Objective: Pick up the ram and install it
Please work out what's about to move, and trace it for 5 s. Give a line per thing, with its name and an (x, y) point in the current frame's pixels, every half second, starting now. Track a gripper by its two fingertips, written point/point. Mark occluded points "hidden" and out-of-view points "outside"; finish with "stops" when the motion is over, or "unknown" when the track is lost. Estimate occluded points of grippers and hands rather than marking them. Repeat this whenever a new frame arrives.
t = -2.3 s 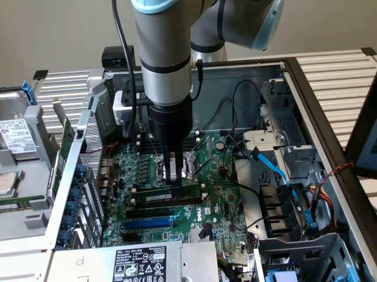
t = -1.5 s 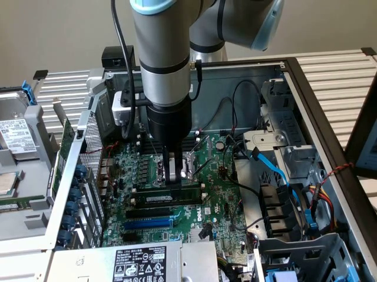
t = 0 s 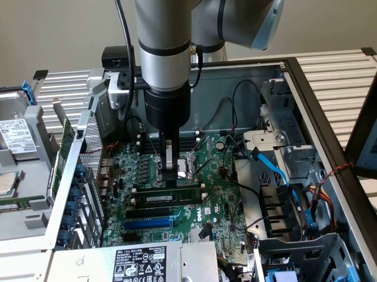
black robot gripper: (171, 186)/(171, 182) (171, 184)/(171, 180) (171, 182)/(171, 178) (172, 180)/(172, 176) (172, 178)/(172, 175) (172, 180)/(172, 176) (171, 181)/(171, 177) (171, 183)/(171, 179) (171, 184)/(171, 181) stops

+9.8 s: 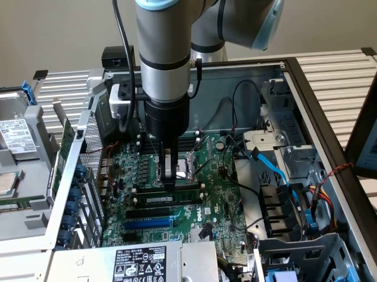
black robot gripper: (170, 192)/(170, 188) (169, 183)/(169, 180) stops

